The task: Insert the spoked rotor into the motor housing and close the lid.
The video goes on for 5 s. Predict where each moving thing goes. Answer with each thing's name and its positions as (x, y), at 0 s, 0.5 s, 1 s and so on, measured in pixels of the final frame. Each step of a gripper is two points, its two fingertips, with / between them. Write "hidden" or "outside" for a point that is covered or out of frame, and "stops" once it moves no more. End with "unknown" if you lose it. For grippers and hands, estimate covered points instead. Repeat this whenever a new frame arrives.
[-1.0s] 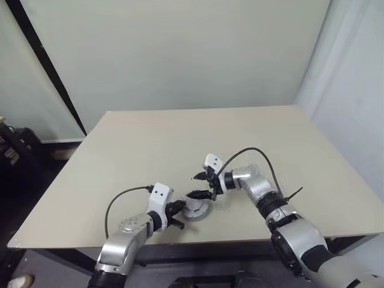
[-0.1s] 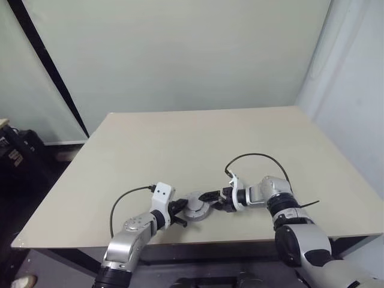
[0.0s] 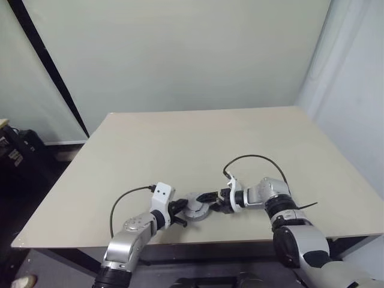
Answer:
grey motor housing with lid: (196, 207) (193, 207) (189, 207) (187, 207) (181, 202) (174, 197) (173, 195) (162, 191) (132, 185) (120, 196) (115, 200)
left gripper: (188, 200)/(191, 217) (181, 195)/(182, 208) (174, 189)/(172, 200) (165, 184)/(162, 191) (171, 185)/(168, 195) (177, 187)/(173, 199) (178, 189)/(175, 200) (167, 186)/(165, 196) (139, 181)/(134, 189) (126, 189)/(120, 198) (121, 189)/(121, 198)
right gripper: (196, 200)/(209, 207) (196, 200)/(206, 207) (196, 200)/(202, 207) (196, 200)/(200, 206) (191, 197)/(195, 203) (187, 194)/(189, 200) (186, 192)/(189, 199) (188, 184)/(193, 188) (191, 197)/(203, 183) (195, 205)/(208, 186) (200, 203)/(212, 184)

